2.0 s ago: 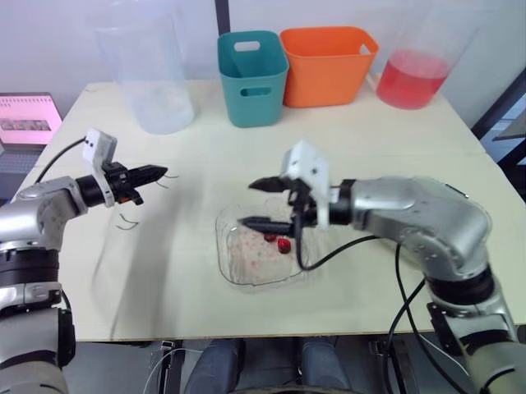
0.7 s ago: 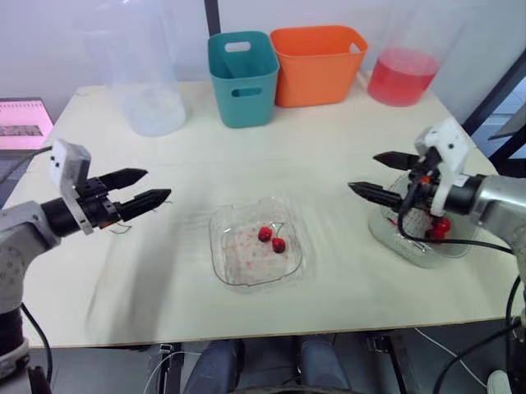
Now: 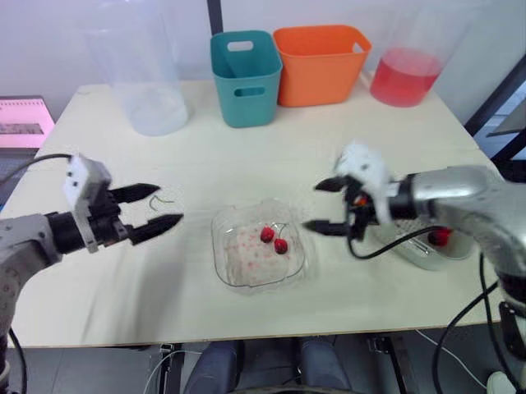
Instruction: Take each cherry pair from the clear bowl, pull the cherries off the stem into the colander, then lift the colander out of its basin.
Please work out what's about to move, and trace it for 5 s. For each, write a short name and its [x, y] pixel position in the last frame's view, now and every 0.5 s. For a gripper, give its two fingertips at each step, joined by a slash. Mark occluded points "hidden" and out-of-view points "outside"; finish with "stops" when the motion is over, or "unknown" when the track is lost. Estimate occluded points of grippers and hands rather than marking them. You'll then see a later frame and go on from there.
left gripper: [160, 188]/[183, 215] [189, 217]/[203, 254] [202, 223]/[216, 263] [204, 218]/[218, 257] [203, 213]/[217, 252] [200, 210]/[214, 247] [202, 208]/[217, 245] [203, 206]/[218, 243] [206, 208]/[220, 246] [211, 218]/[222, 260] [212, 216]/[224, 257]
right gripper: [314, 187]/[302, 225] [275, 223]/[275, 251] [265, 233]/[267, 258] [266, 233]/[267, 251] [265, 234]/[266, 244] [264, 228]/[270, 246] [266, 231]/[272, 245] [269, 234]/[272, 243] [274, 232]/[283, 254] [275, 233]/[284, 252] [274, 241]/[278, 246]

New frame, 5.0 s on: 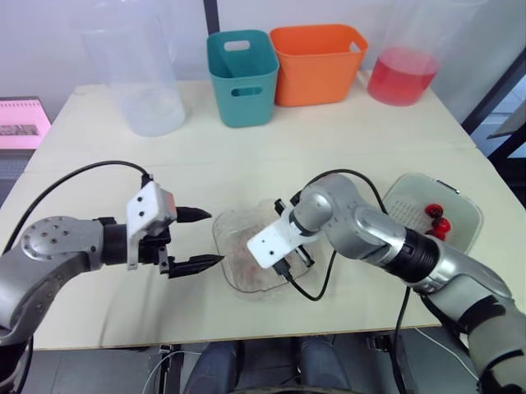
red cherry: hidden [253, 237] [242, 237] [239, 238] [239, 238] [239, 237] [238, 237] [241, 234] [242, 234] [242, 234] [247, 232]
red cherry: hidden hidden [249, 250] [242, 255] [241, 254] [240, 253] [239, 253] [236, 250] [235, 249] [235, 249] [242, 240]
left gripper: [212, 216]/[224, 257] [210, 214]/[222, 254] [210, 213]/[222, 252] [198, 223]/[207, 263] [198, 221]/[207, 261] [198, 219]/[207, 259] [199, 216]/[208, 257] [198, 216]/[207, 257] [197, 215]/[206, 256] [196, 222]/[204, 263] [196, 222]/[204, 263]
right gripper: [275, 241]/[279, 245] [256, 237]/[265, 252] [246, 236]/[259, 257] [261, 217]/[264, 244] [251, 224]/[253, 251] [240, 232]/[242, 259] [232, 238]/[238, 265] [243, 239]/[246, 248] [248, 233]/[249, 248] [251, 231]/[252, 251] [251, 235]/[252, 239]

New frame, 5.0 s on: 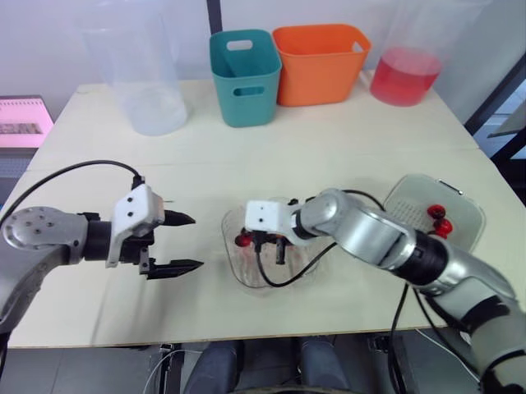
red cherry: [247, 232] [247, 237] [249, 248] [262, 241] [263, 242] [264, 244] [265, 246] [262, 216] [257, 192] stops
red cherry: [242, 240] [257, 237] [262, 255] [273, 256] [274, 253] [278, 246] [281, 239] [282, 207] [279, 183] stops
green cherry stem: hidden hidden [260, 240] [277, 240] hidden hidden [262, 230] [263, 199] [260, 173] stops
clear plastic bowl: [270, 245] [269, 254] [270, 254] [270, 254] [275, 255] [288, 257] [301, 259] stops
left gripper: [196, 222]/[204, 263] [197, 220]/[205, 261] [198, 220]/[207, 260] [200, 218]/[208, 259] [203, 216]/[211, 258] [204, 215]/[212, 257] [205, 214]/[213, 255] [230, 180]/[239, 216] [261, 149]/[268, 174] [267, 162]/[267, 165] [268, 163]/[268, 166]
right gripper: [251, 235]/[252, 239] [259, 218]/[275, 241] [260, 216]/[275, 241] [277, 214]/[279, 243] [274, 242]/[272, 268] [275, 239]/[274, 255] [275, 235]/[276, 241] [275, 204]/[276, 211] [270, 179]/[272, 187] [270, 177]/[271, 185] [273, 172]/[271, 187]

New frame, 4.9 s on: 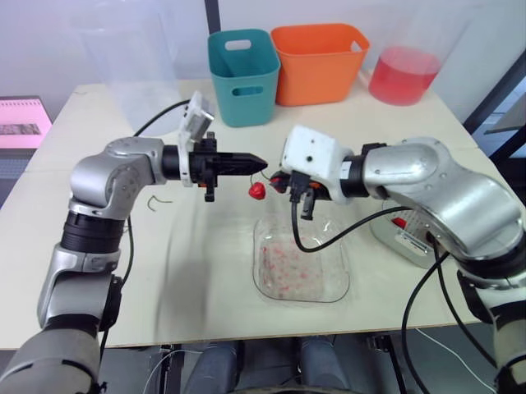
red cherry: [257, 191] [256, 187] [254, 189] [255, 190] [258, 182] [258, 176] [258, 177] [257, 177] [258, 173] stops
red cherry: [279, 181] [275, 180] [276, 185] [274, 187] [282, 197] [348, 180] [426, 179] [417, 204] hidden hidden hidden
green cherry stem: [259, 172] [256, 170] [256, 171] [257, 172] [262, 166] [264, 161] [264, 162] [263, 162] [265, 157] stops
left gripper: [268, 164]/[268, 167] [266, 160]/[266, 163] [267, 163]/[267, 167] [269, 164]/[269, 167] [271, 155]/[271, 158] [270, 149]/[270, 151] [269, 152]/[269, 154] [268, 152]/[268, 155] [270, 145]/[270, 148] [273, 143]/[273, 145] [274, 143]/[274, 145]
right gripper: [270, 177]/[271, 185] [285, 149]/[270, 192] [280, 166]/[266, 202] [273, 176]/[265, 197] [280, 190]/[274, 203] [345, 174]/[339, 185] [421, 174]/[412, 184] [426, 164]/[404, 181] [324, 158]/[303, 180] [267, 161]/[248, 185] [260, 165]/[248, 177]

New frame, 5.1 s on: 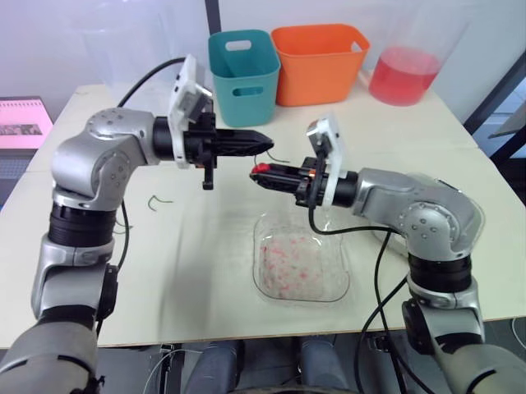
red cherry: [261, 172] [276, 180] [291, 189] [349, 184] [390, 202] [397, 199] hidden hidden [404, 198] stops
green cherry stem: [268, 154] [270, 147] [273, 141] [271, 144] [272, 155] [220, 158] [154, 206] [145, 236] [147, 240] stops
red cherry: hidden hidden hidden [449, 239] [449, 237] [441, 232] [447, 236] hidden hidden [444, 234] [448, 236]
red cherry: hidden hidden hidden [434, 239] [432, 238] [424, 234] hidden hidden [432, 239] stops
left gripper: [274, 143]/[274, 145] [272, 136]/[272, 138] [271, 129]/[271, 132] [268, 132]/[268, 135] [270, 144]/[270, 147] [217, 150]/[217, 152] [152, 198]/[151, 201] [121, 196]/[140, 207] [147, 148]/[170, 169] [153, 144]/[175, 169] [190, 187]/[199, 225]
right gripper: [260, 166]/[250, 176] [274, 175]/[265, 184] [288, 184]/[279, 193] [350, 176]/[339, 185] [413, 179]/[392, 192] [343, 152]/[327, 179] [242, 184]/[235, 218] [243, 177]/[233, 209] [307, 119]/[287, 143] outside [478, 198]/[452, 222]

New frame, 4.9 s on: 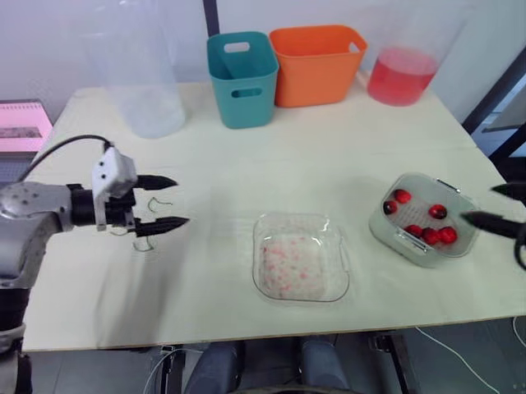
red cherry: [402, 196] [408, 199] [407, 199] [410, 193] [411, 183] [415, 171] [423, 170] [407, 168] [361, 162] [315, 157] [298, 155]
red cherry: [390, 207] [395, 210] [394, 210] [399, 205] [401, 197] [406, 187] [416, 184] [404, 182] [368, 178] [332, 174] [318, 173]
grey-green colander: [426, 220] [431, 223] [431, 223] [434, 216] [437, 204] [442, 194] [450, 192] [432, 188] [384, 177] [336, 166] [319, 163]
red cherry: [413, 231] [419, 235] [418, 235] [421, 229] [423, 220] [429, 211] [437, 209] [422, 205] [381, 194] [340, 183] [324, 178]
red cherry: [437, 212] [444, 215] [443, 214] [446, 208] [448, 197] [454, 186] [462, 186] [445, 182] [397, 172] [348, 162] [330, 158]
red cherry: [447, 235] [453, 240] hidden hidden [451, 215] [457, 204] [465, 203] [448, 199] [400, 185] [352, 171] [334, 167]
red cherry: [430, 236] [436, 239] [435, 238] [435, 230] [436, 220] [442, 211] [449, 210] [450, 210] hidden hidden hidden
left gripper: [178, 184]/[189, 219] [238, 197]/[240, 247] [244, 200]/[246, 250] [238, 191]/[242, 238] [234, 181]/[239, 224] [231, 174]/[238, 215] [232, 170]/[238, 211] [226, 166]/[234, 206] [210, 163]/[222, 201] [195, 160]/[211, 196] [175, 164]/[195, 195]
right gripper: [491, 189]/[460, 215] [427, 234]/[418, 251] [421, 238]/[413, 249] [424, 234]/[417, 243] [428, 227]/[421, 234] [436, 217]/[428, 227] [444, 215]/[436, 225] [427, 209]/[420, 219] [382, 197]/[376, 206] [338, 184]/[332, 194] [362, 180]/[362, 193]

